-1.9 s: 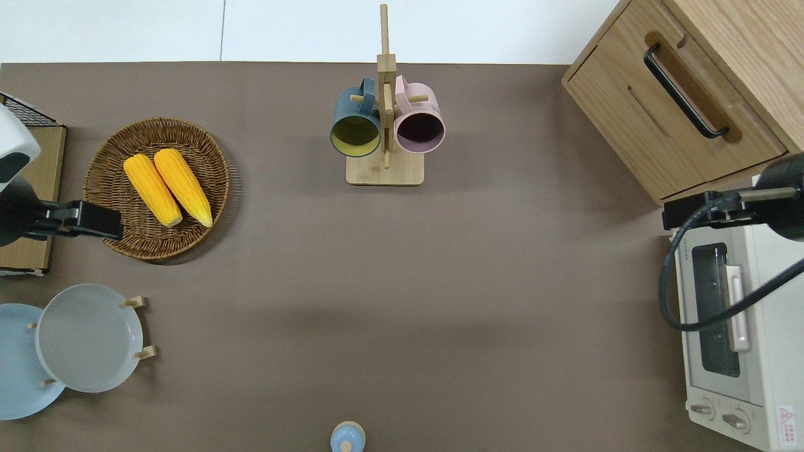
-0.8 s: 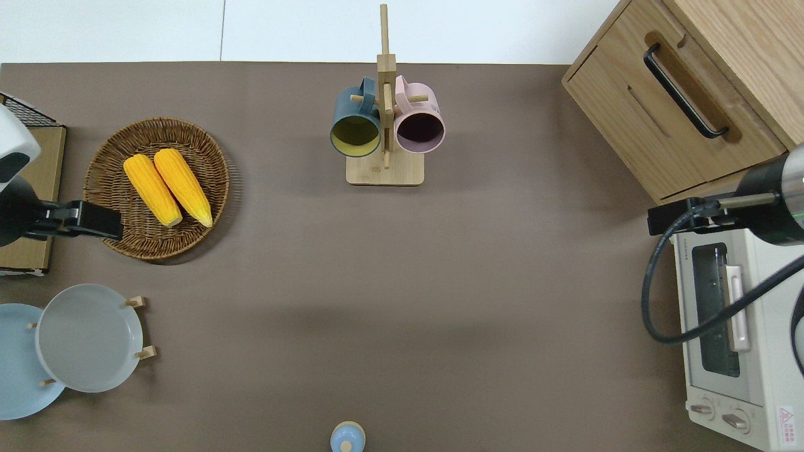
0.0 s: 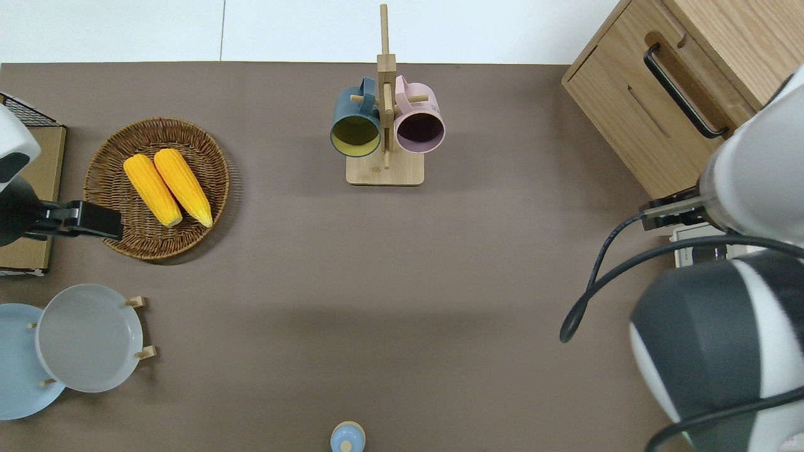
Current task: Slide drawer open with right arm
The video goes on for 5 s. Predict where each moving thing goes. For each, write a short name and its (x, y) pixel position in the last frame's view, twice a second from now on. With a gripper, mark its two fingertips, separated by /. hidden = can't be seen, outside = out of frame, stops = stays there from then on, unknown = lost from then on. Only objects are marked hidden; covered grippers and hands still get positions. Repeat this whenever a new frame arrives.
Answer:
wooden drawer with black handle: (755, 53) (755, 53) (755, 53) (755, 53) (755, 53) (755, 53) (755, 53) (754, 54) (751, 56) (749, 58) (715, 80)
robot's right gripper: (760, 196)/(674, 215) (766, 164)/(678, 193) (749, 113)/(673, 153) (719, 66)/(663, 114) (690, 52)/(649, 95) (682, 52)/(647, 88) (678, 51)/(648, 84) (682, 56)/(670, 69) (679, 61)/(673, 67) (662, 73)/(656, 79) (621, 99)/(616, 105)

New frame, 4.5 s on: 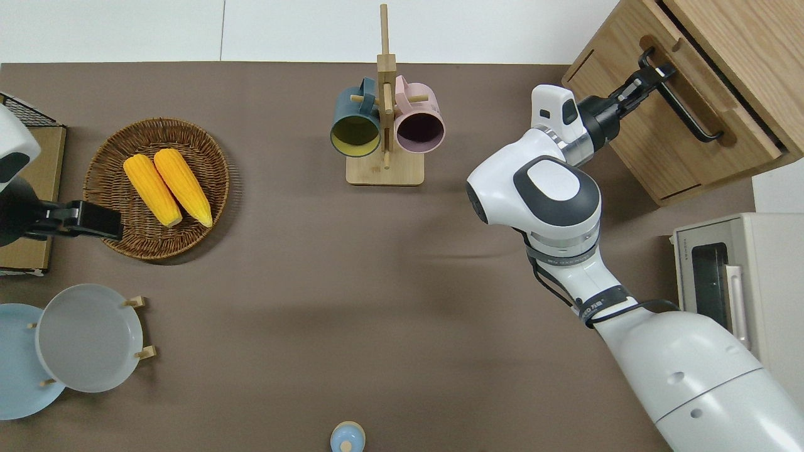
wooden drawer with black handle: (749, 58) (712, 81) (675, 105) (645, 124) (631, 133) stops
small green packet: hidden hidden (629, 152) (612, 163) (596, 172) (601, 174) stops
robot's right gripper: (660, 74)/(654, 80) (618, 101)/(613, 107) (577, 127)/(572, 132) (549, 144)/(545, 149) (539, 149)/(535, 154) (533, 148)/(527, 156) (527, 145)/(511, 167) (523, 151)/(501, 174) (516, 166)/(479, 189) (557, 187)/(494, 207) (639, 209)/(556, 218)

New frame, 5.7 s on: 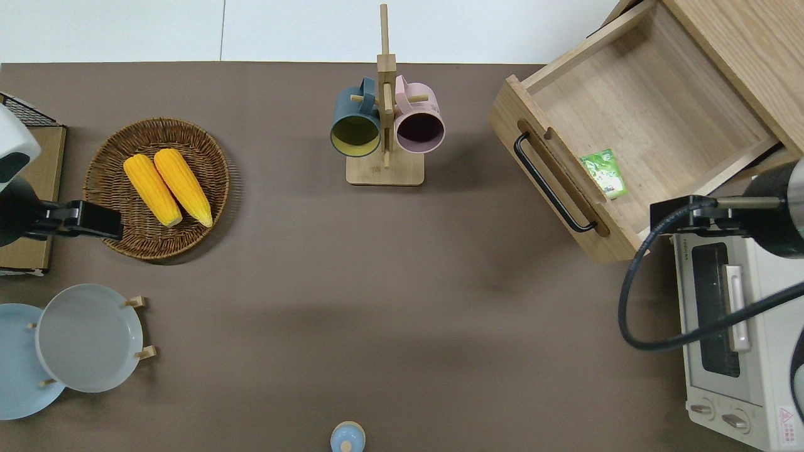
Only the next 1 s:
robot's right gripper: (741, 226)/(658, 223) (751, 249)/(672, 246) (752, 247)/(680, 246)

